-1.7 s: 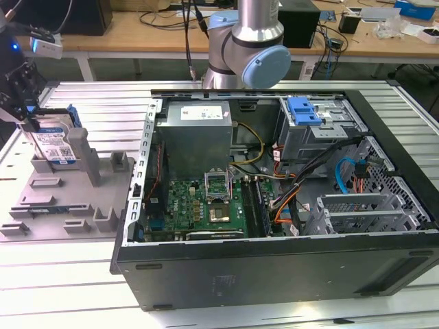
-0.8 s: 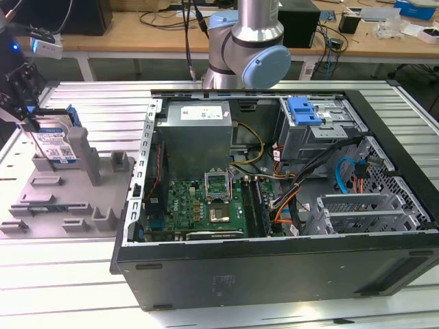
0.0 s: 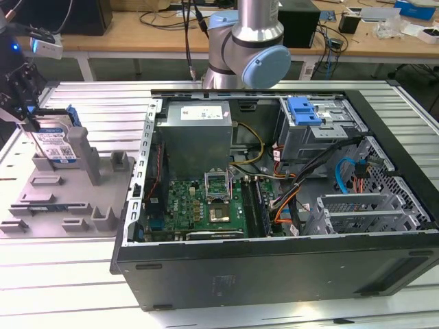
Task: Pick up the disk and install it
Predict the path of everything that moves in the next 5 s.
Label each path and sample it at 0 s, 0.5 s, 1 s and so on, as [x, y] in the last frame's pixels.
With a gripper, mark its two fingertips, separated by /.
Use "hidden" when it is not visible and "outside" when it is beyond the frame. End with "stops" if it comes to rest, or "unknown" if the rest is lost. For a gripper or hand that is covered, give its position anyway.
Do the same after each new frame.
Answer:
hard disk in blue caddy: [54, 138] [53, 137] [52, 136] [52, 133] [51, 131] [49, 128] [48, 124] [46, 121] [44, 117] [43, 112] [41, 108]
gripper: [39, 124]/[34, 133] [39, 123]/[33, 132] [38, 121]/[32, 130] [36, 119]/[31, 128] [35, 116]/[29, 125] [33, 113]/[27, 122] [30, 108]/[24, 117] [28, 104]/[22, 113] [26, 100]/[20, 109] [23, 96]/[17, 104] [20, 90]/[14, 99]

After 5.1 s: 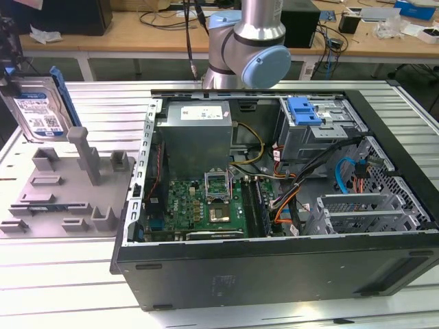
hard disk in blue caddy: [40, 107] [38, 101] [36, 95] [33, 88] [30, 81] [27, 73] [24, 65] [21, 57] [17, 49] [16, 46] [16, 45]
gripper: [20, 89]/[13, 98] [17, 84]/[10, 93] [13, 77]/[6, 86] [9, 70]/[2, 78] [5, 62]/outside [0, 53]/outside outside outside outside outside outside

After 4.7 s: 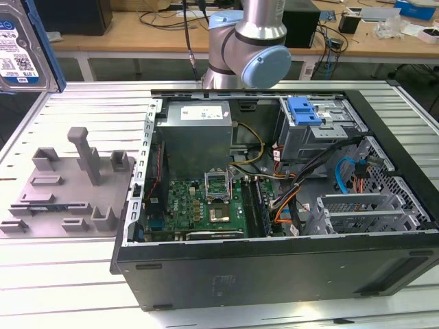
hard disk in blue caddy: [16, 45] [16, 45] [16, 45] [22, 45] [32, 47] [43, 48] [55, 50] [67, 51] [77, 53] [88, 55] [99, 57]
gripper: outside outside outside outside [3, 23]/outside [15, 24]/[6, 32] [25, 25]/[17, 33] [39, 26]/[31, 35] [50, 28]/[43, 36] [62, 30]/[56, 38] [74, 31]/[68, 40]

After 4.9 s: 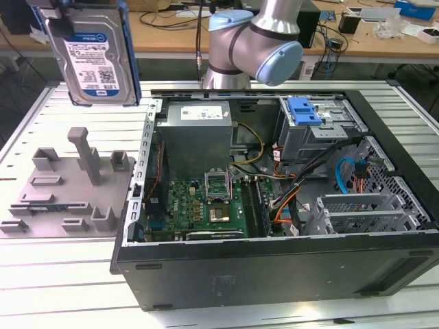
hard disk in blue caddy: [97, 56] [110, 58] [121, 60] [131, 63] [141, 65] [151, 67] [161, 69] [170, 71] [182, 74] [193, 76] [206, 79]
gripper: [72, 31]/[66, 39] [85, 33]/[80, 42] [99, 36]/[94, 44] [108, 37]/[103, 46] [118, 39]/[114, 48] [129, 41]/[125, 50] [138, 43]/[135, 53] [150, 46]/[147, 56] [161, 48]/[159, 58] [173, 51]/[172, 61] [184, 53]/[183, 63]

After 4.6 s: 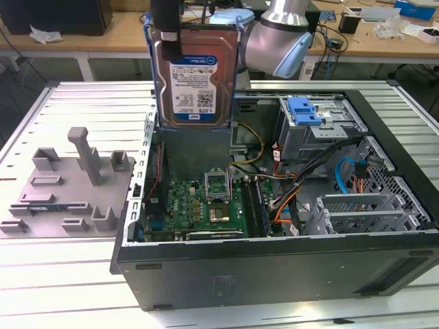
hard disk in blue caddy: [195, 77] [209, 80] [222, 84] [235, 87] [248, 90] [261, 94] [272, 97] [281, 99] stops
gripper: [175, 51]/[174, 61] [186, 53]/[185, 64] [197, 56]/[196, 66] [208, 58]/[208, 69] [224, 62]/[226, 73] [238, 65]/[240, 77] [255, 69]/[258, 81] [258, 70]/[262, 82] stops

